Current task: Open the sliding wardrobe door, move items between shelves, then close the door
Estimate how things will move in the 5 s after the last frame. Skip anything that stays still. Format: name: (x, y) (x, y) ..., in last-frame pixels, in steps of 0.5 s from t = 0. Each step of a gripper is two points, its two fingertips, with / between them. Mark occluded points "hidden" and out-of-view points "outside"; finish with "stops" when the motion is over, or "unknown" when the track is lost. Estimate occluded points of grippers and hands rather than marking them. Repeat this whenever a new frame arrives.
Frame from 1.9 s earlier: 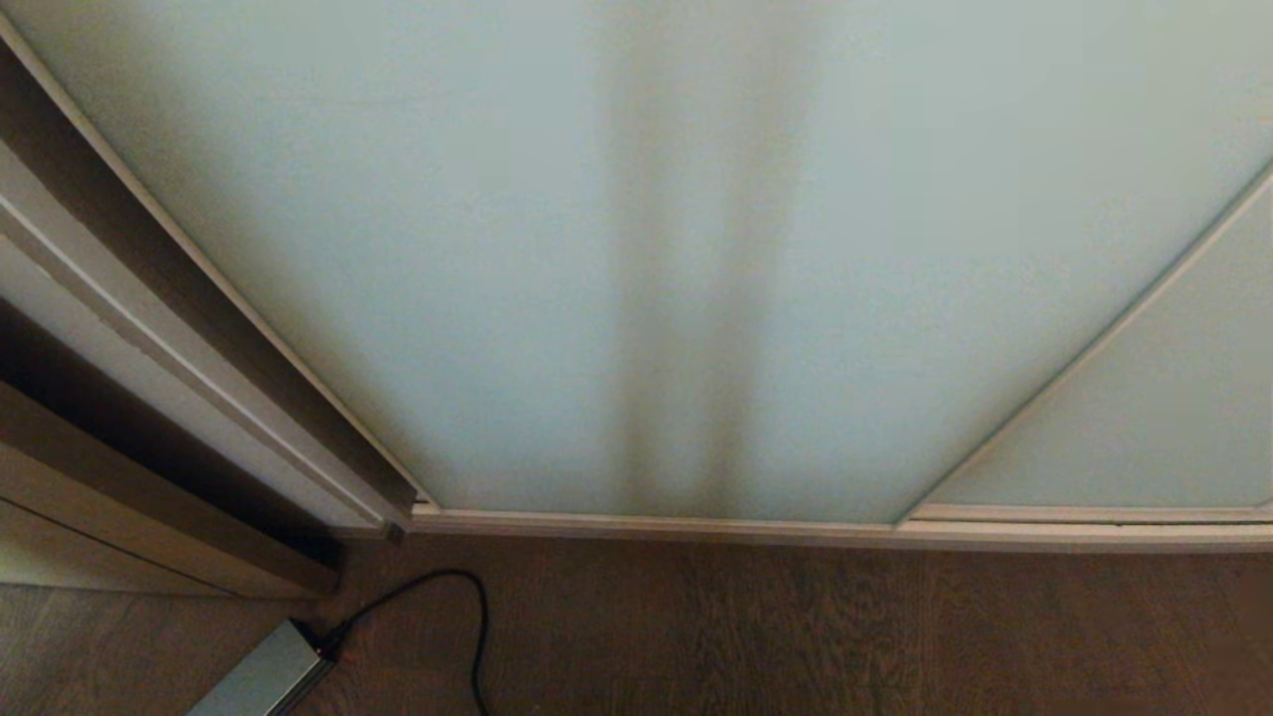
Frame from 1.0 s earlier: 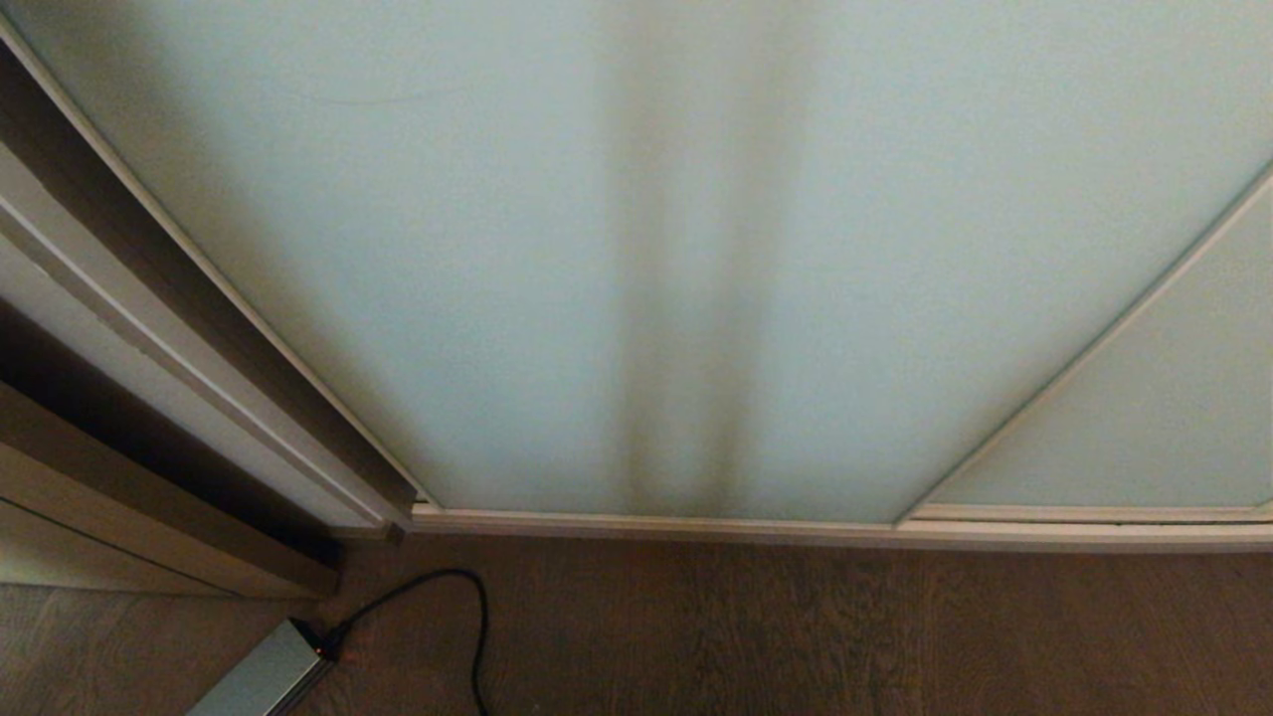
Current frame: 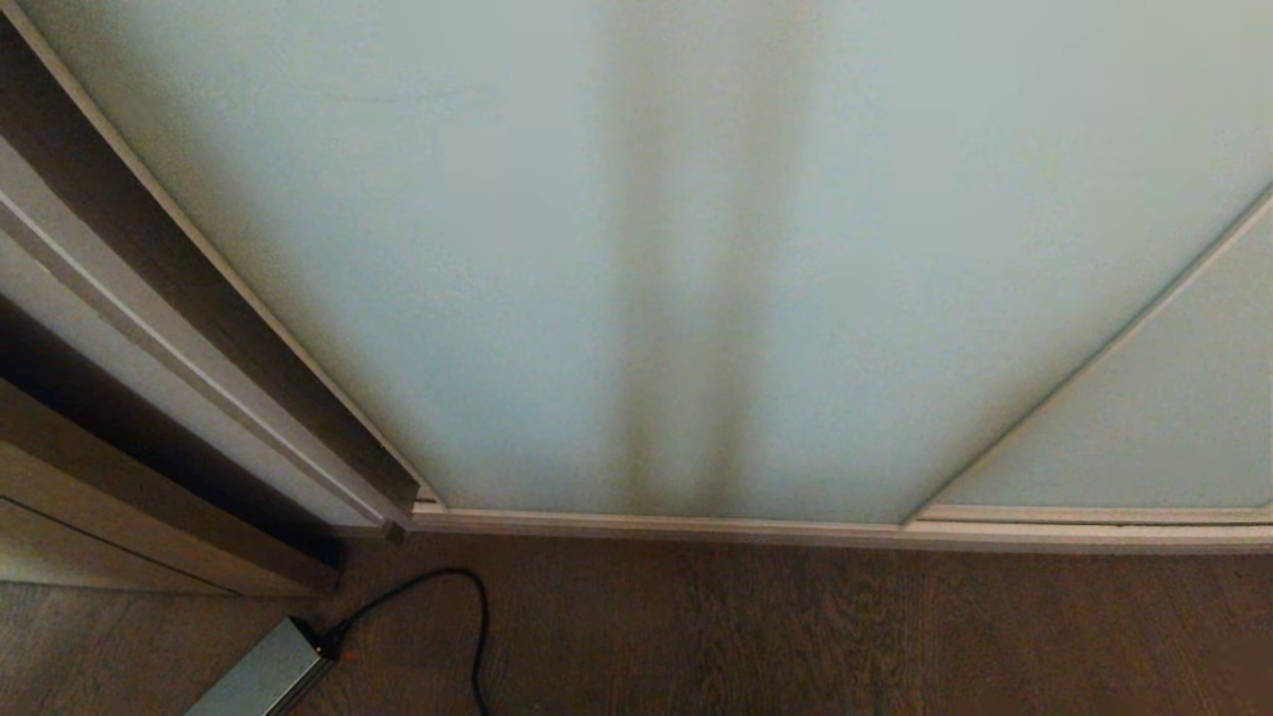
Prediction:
frosted glass sliding wardrobe door: (684, 221) (725, 225) (752, 228) (774, 231) (799, 234) (836, 239) (872, 244) (904, 249) (933, 253) (961, 259) (1007, 271)

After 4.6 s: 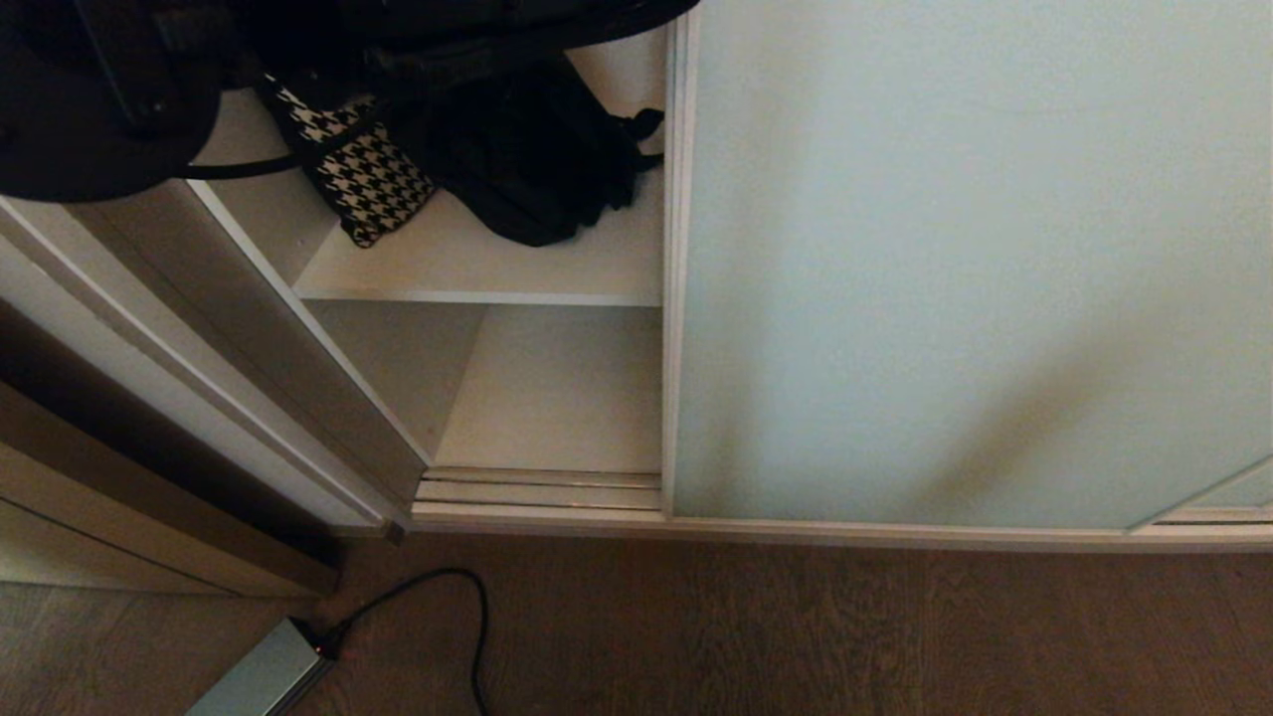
frosted glass sliding wardrobe door: (967, 261) (1017, 274) (1071, 295) (1113, 323) (1133, 346) (1144, 364) (1147, 373) (1148, 378) (1149, 382) (1150, 388) (1152, 416)
black robot gripper: outside (887, 36)/(871, 6) (625, 47)/(609, 10) (374, 159)/(352, 131) outside outside outside outside outside outside outside

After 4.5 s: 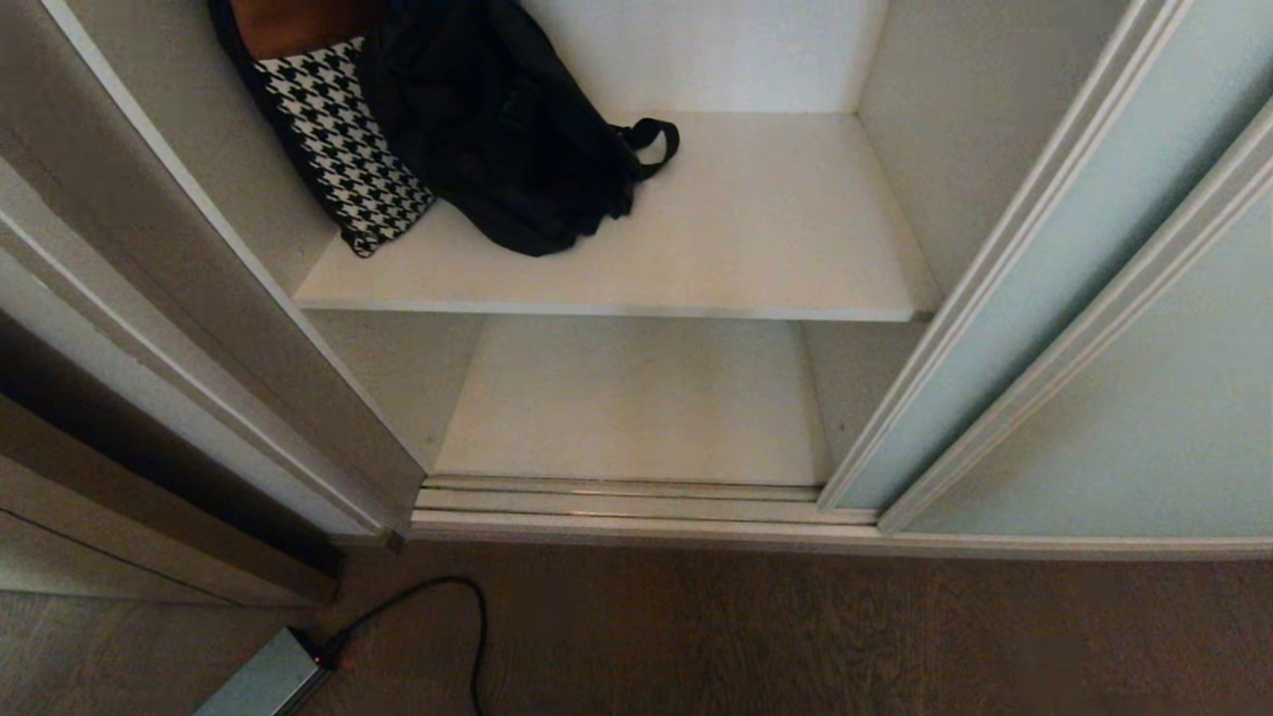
frosted glass sliding wardrobe door: (1150, 386) (1152, 414) (1154, 441) (1156, 467) stops
black robot gripper: outside outside outside outside (179, 32)/(159, 4) (233, 51)/(222, 22) (307, 76)/(308, 47) (381, 102)/(394, 72) (411, 106)/(416, 73) (438, 108)/(433, 72) (456, 114)/(446, 79)

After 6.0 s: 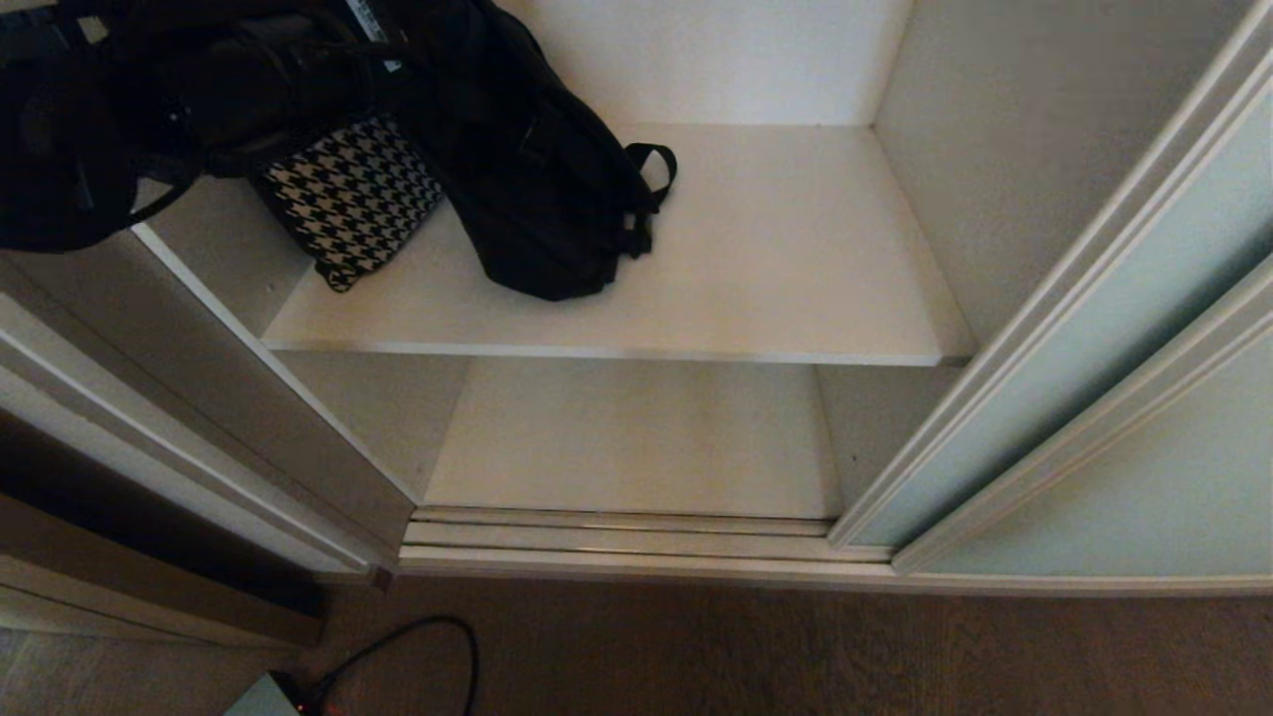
black backpack: (525, 145) (509, 161) (499, 167) (479, 178) stops
black robot gripper: (430, 62)/(420, 42) (441, 118)/(431, 96) (430, 135)/(426, 99) (377, 171)/(389, 139) (336, 141)/(376, 113) (328, 114)/(382, 86) (406, 151)/(442, 133) (436, 159)/(460, 131) (430, 168)/(445, 140) (418, 169)/(434, 141) (430, 165)/(444, 134)

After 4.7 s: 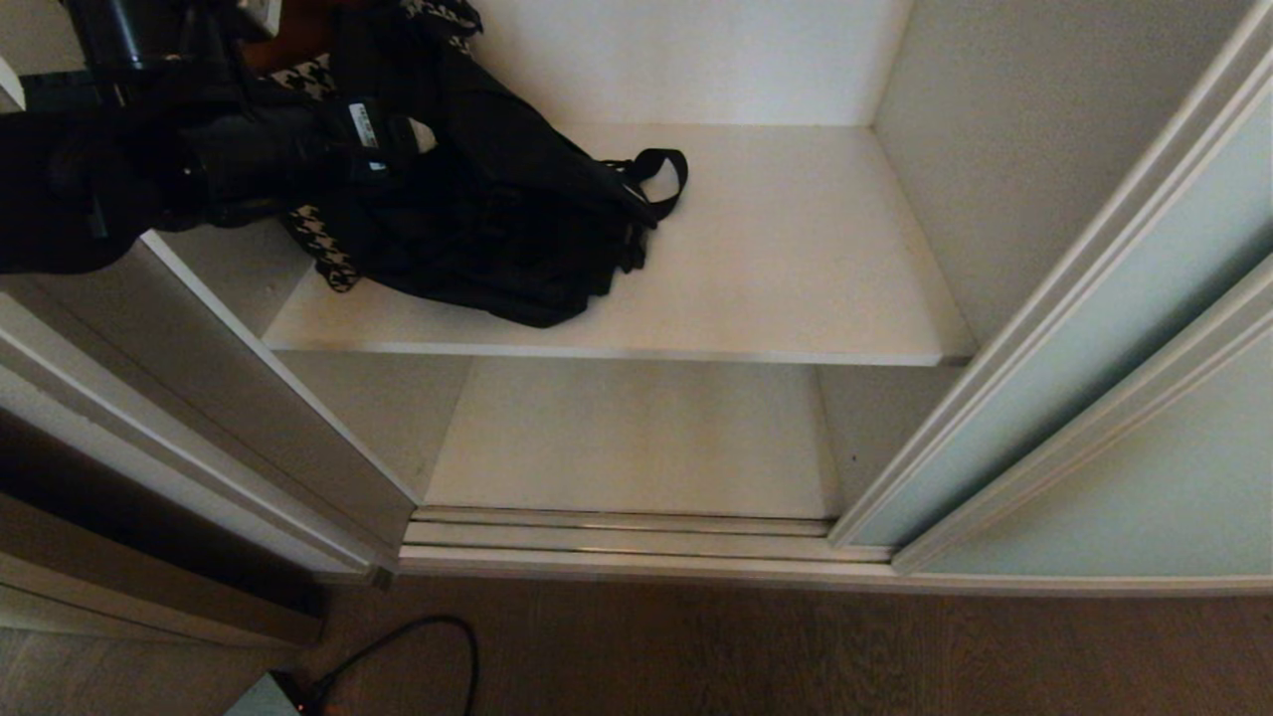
frosted glass sliding wardrobe door: (1156, 467) (1156, 467) (1156, 467) (1156, 467) (1156, 467) (1156, 467) (1156, 467) (1156, 467) (1156, 467) (1152, 439) (1146, 358)
black backpack: (479, 177) (484, 175) (489, 173) (491, 173) (491, 173) (493, 175) (490, 170) (484, 162) (471, 153) (466, 153) (458, 147)
black robot gripper: (416, 167)/(434, 139) (443, 164)/(454, 130) (469, 161)/(473, 121) (476, 168)/(477, 128) (477, 171)/(477, 133) (479, 171)/(473, 145) (482, 144)/(473, 120) (484, 102)/(474, 76) (463, 58)/(452, 30) (447, 39)/(435, 11) (438, 16)/(424, 0)

